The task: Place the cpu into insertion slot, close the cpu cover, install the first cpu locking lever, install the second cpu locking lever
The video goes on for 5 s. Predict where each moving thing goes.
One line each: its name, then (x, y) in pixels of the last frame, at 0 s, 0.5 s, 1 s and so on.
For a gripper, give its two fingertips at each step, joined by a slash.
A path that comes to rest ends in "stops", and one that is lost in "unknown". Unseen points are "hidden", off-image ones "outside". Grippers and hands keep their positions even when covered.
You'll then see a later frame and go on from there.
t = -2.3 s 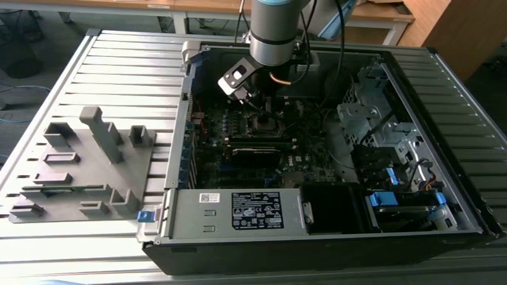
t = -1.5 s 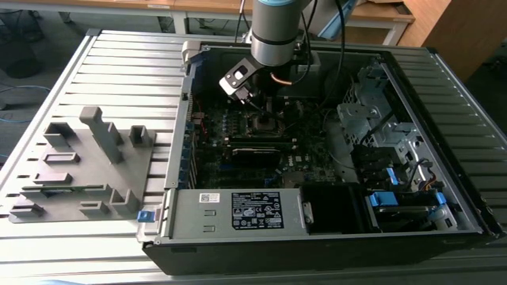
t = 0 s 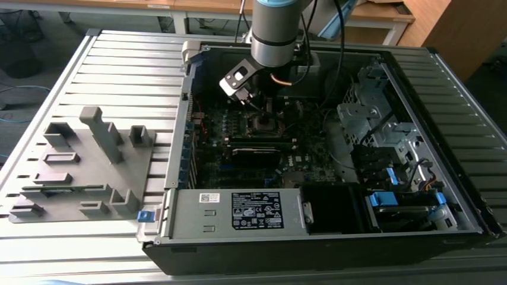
gripper: (267, 123)/(267, 122) (267, 122)/(267, 122) (267, 120)/(267, 119) (267, 116)/(267, 116) stops

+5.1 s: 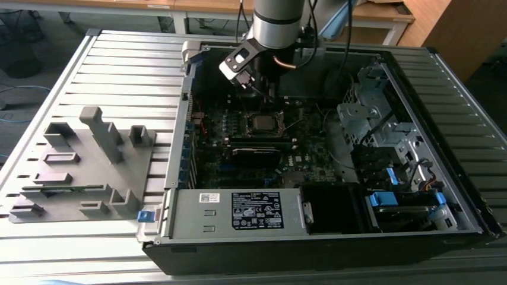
gripper: (268, 112)/(268, 112) (269, 110)/(269, 109) (269, 107)/(269, 106) (269, 104)/(269, 104) (269, 104)/(269, 104) (269, 104)/(269, 104) (270, 103)/(270, 103) (270, 103)/(270, 102) (271, 103)/(271, 102) (273, 103)/(273, 102) (276, 103)/(276, 102)

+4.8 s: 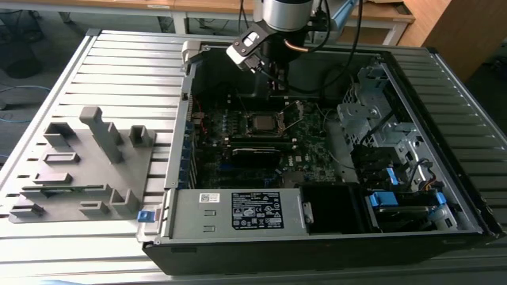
gripper: (275, 103)/(275, 102) (277, 103)/(277, 102) (278, 103)/(278, 102) (278, 103)/(278, 102) (281, 103)/(281, 102) (284, 102)/(284, 102) (288, 102)/(288, 102) stops

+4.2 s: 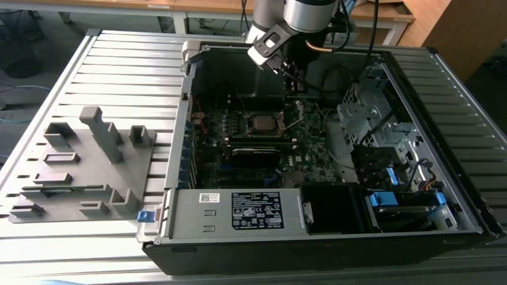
gripper: (290, 102)/(290, 102) (291, 102)/(291, 102) (292, 102)/(292, 102) (294, 102)/(294, 102) (294, 103)/(294, 103) (295, 103)/(295, 103) (299, 103)/(299, 103) (303, 103)/(303, 103) (304, 103)/(304, 103) stops

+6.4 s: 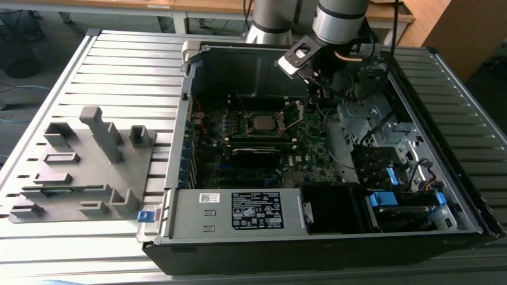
metal CPU socket cover: (292, 116) (291, 115) (291, 115) (289, 114) (285, 113) (281, 113) (274, 117) (265, 123) stops
gripper: (311, 107)/(311, 107) (311, 110)/(311, 110) (310, 110)/(310, 110) (304, 110)/(304, 110) (297, 111)/(297, 111) (291, 111)/(291, 111) (287, 111)/(287, 111) stops

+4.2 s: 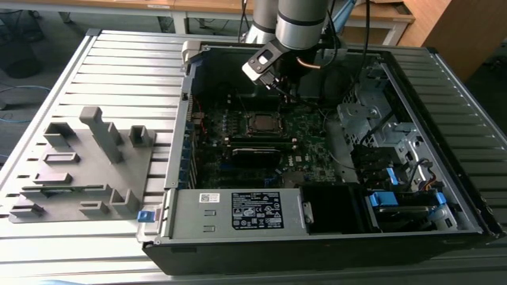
gripper: (285, 112)/(285, 112) (285, 112)/(285, 112) (282, 112)/(282, 112) (277, 112)/(277, 112) (275, 113)/(275, 112) stops

